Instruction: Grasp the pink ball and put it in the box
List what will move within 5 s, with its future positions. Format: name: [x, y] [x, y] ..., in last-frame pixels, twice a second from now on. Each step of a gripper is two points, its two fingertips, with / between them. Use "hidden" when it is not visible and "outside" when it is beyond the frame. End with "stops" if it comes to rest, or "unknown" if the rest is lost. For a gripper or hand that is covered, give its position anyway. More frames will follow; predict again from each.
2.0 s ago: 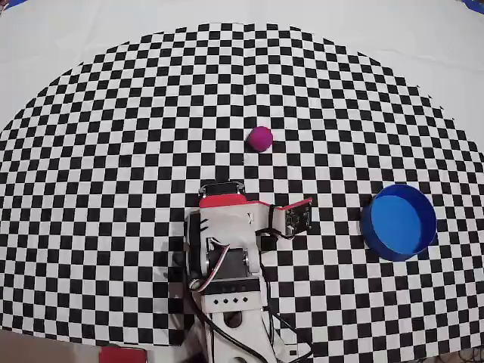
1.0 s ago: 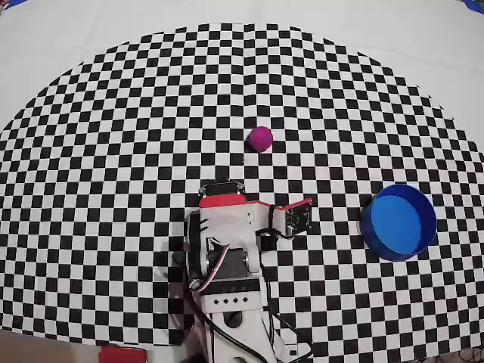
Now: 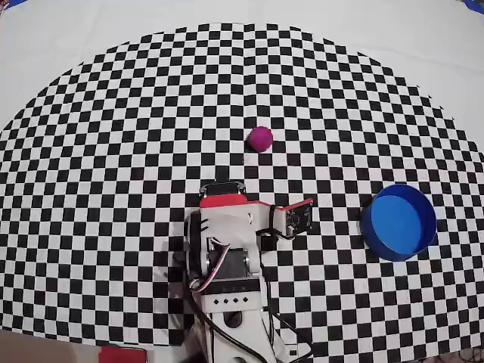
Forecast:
gripper: [226, 160]/[226, 160] [226, 160]/[226, 160] [226, 158]/[226, 157] [225, 123]/[225, 123] [226, 96]/[226, 96] [231, 82]/[230, 82] [241, 82]/[212, 84] [242, 82]/[204, 85] [259, 83]/[221, 83] [282, 87]/[244, 83] [289, 90]/[252, 85]

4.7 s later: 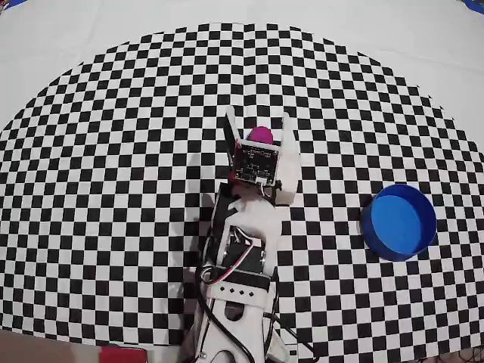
gripper: [287, 88]/[250, 84] [290, 92]/[253, 87] [291, 101]/[256, 97] [292, 109]/[258, 105] [289, 111]/[256, 107] [284, 107]/[252, 103] [288, 112]/[256, 107] [293, 118]/[263, 112] [295, 112]/[264, 106] stops

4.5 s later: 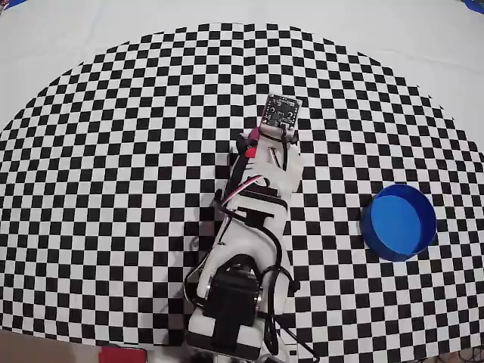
gripper: [295, 113]/[265, 108] [295, 110]/[266, 105] [292, 108]/[263, 103] [292, 107]/[264, 103] [292, 108]/[264, 103] [291, 112]/[264, 108] [292, 109]/[264, 105] [292, 109]/[264, 105] [292, 109]/[264, 105] [292, 109]/[277, 107] [292, 109]/[279, 107]

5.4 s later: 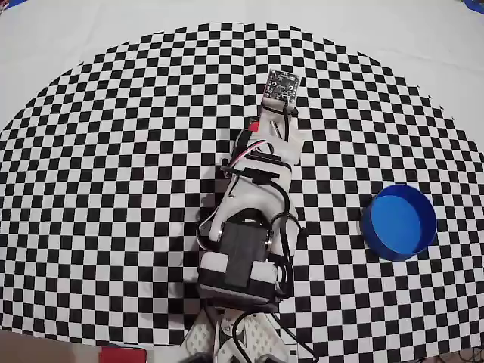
gripper: [294, 94]/[281, 92] [307, 82]/[292, 79] [325, 82]/[310, 78] [353, 86]/[338, 81] [398, 116]/[383, 107] [433, 145]/[421, 134] [454, 172]/[444, 159] [451, 183]/[441, 170] [445, 190]/[435, 178] stops

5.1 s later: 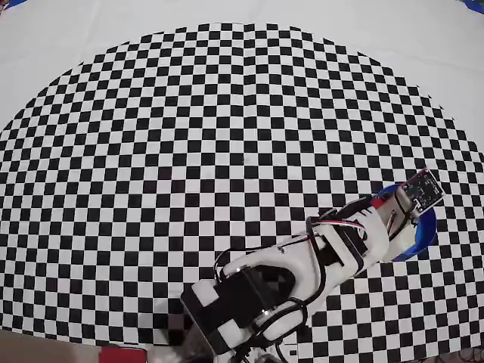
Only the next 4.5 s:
gripper: [446, 192]/[437, 180] [446, 192]/[437, 180] [446, 192]/[436, 179] [449, 185]/[430, 158] [428, 112]/[413, 83] [343, 70]/[343, 69] [262, 94]/[262, 94] [245, 125]/[245, 124] [244, 159]/[244, 159] [244, 159]/[244, 159]

